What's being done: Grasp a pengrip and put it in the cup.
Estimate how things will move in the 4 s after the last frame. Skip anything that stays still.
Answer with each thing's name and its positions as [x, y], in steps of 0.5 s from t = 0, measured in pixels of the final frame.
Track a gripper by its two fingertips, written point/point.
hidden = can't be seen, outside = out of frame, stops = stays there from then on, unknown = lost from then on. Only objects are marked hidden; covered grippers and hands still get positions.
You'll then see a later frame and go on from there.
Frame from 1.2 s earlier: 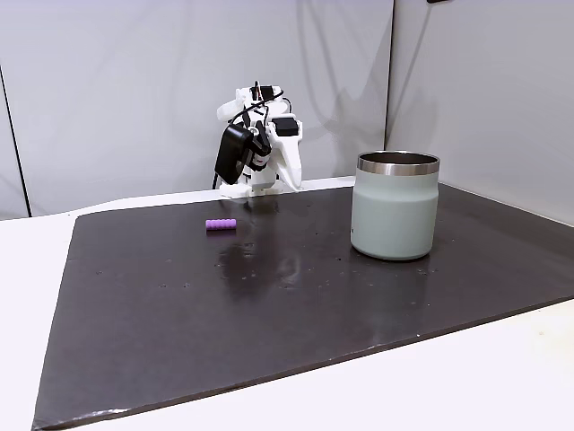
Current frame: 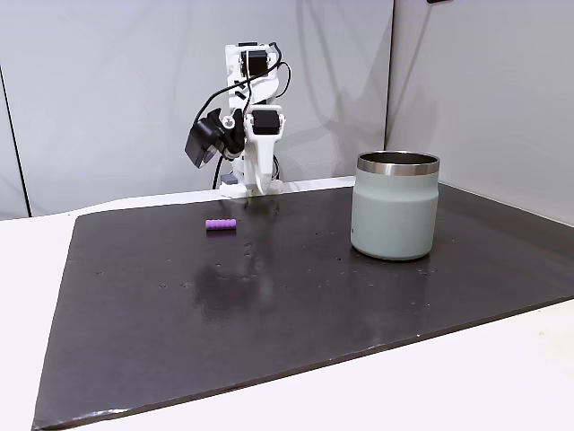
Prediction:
purple pen grip: [221, 224] [221, 224] [221, 224] [221, 224] [220, 223] [231, 209] [287, 169] [370, 129] [390, 126]
white robot gripper: [265, 195]/[263, 192] [247, 211]/[247, 206] [243, 215]/[239, 211] [236, 218]/[229, 213] [226, 223]/[221, 217] [231, 212]/[230, 207] [288, 173]/[285, 170] [373, 131]/[366, 133] [394, 127]/[387, 132]

